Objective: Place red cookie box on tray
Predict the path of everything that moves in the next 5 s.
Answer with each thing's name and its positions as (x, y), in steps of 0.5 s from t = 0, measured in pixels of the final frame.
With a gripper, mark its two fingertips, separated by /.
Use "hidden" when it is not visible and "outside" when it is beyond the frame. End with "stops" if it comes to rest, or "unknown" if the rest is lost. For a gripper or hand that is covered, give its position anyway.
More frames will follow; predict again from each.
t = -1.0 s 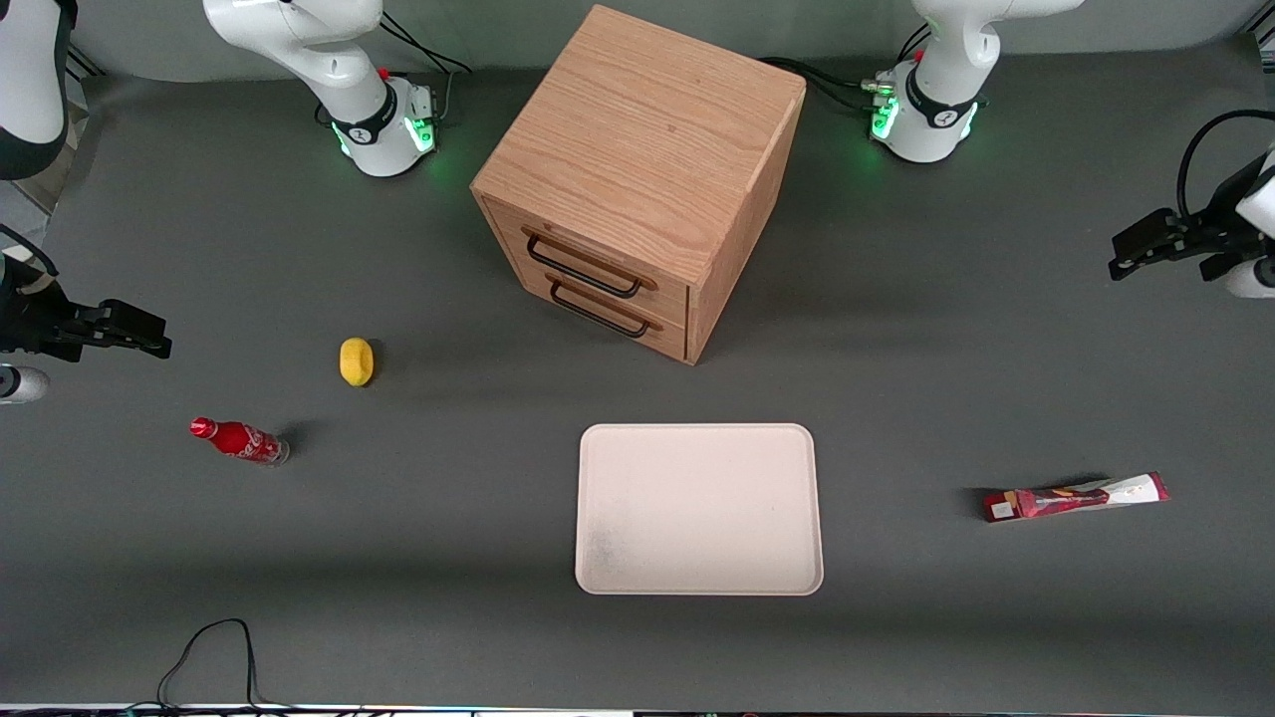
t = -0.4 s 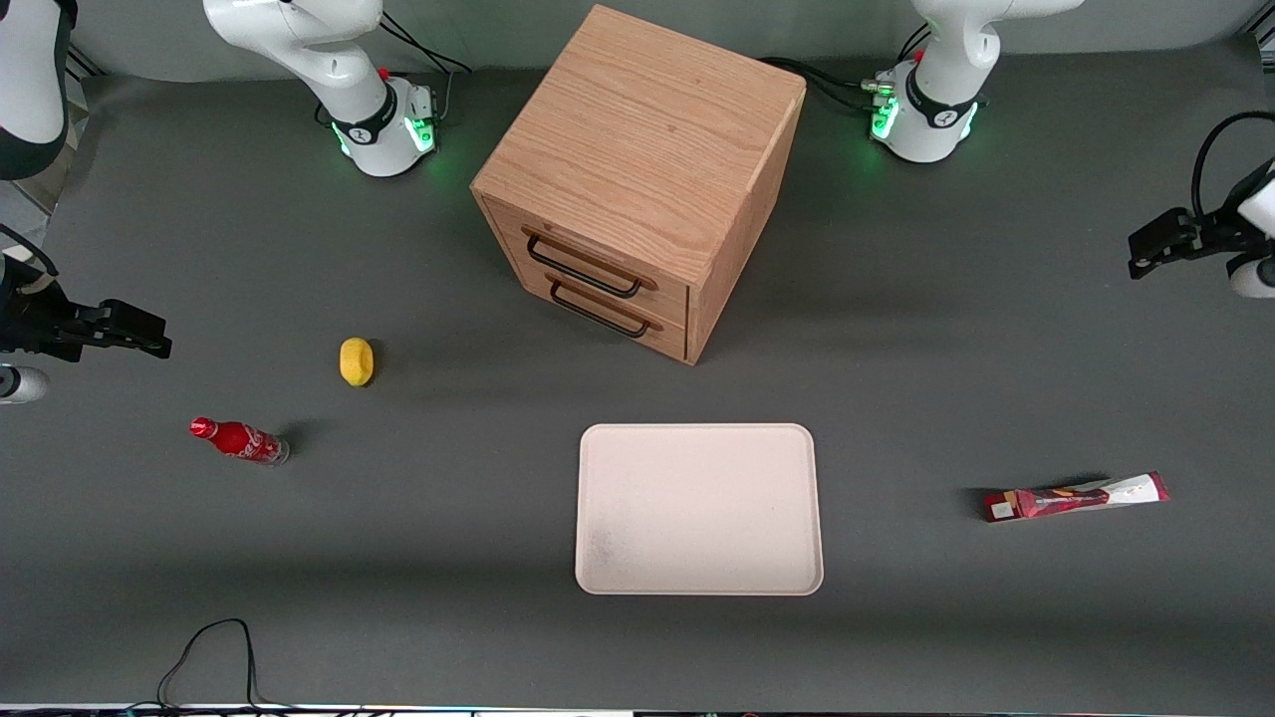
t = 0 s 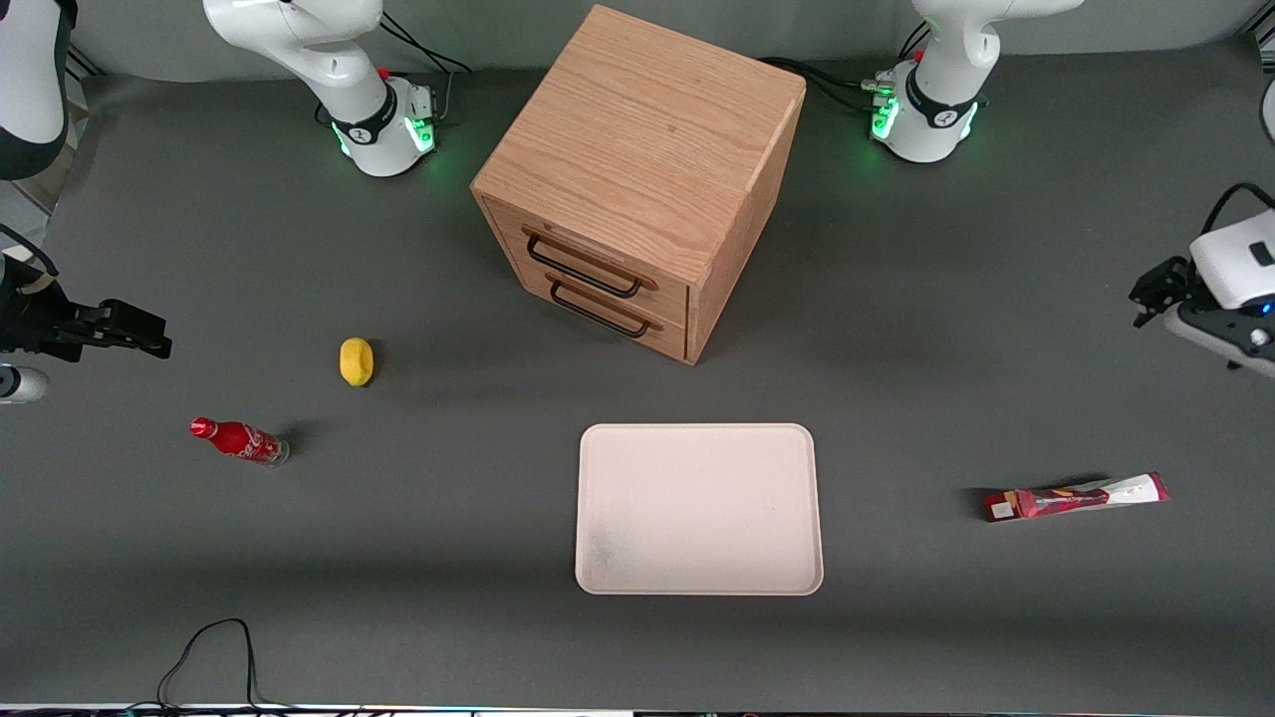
red cookie box: (1078, 498) (1078, 498) (1078, 498) (1078, 498) (1078, 506) (1082, 488) (988, 458) (903, 453) (830, 483) (799, 496) (799, 496)
gripper: (1141, 324)/(1225, 363) (1149, 399)/(1197, 463) (1112, 460)/(1147, 519) (1066, 478)/(1089, 515) (1077, 502)/(1078, 504) (1088, 481)/(1090, 483) (1027, 435)/(1029, 436) (871, 461)/(874, 462) (804, 490)/(807, 490) (795, 497)/(805, 497) (807, 503)/(866, 505)

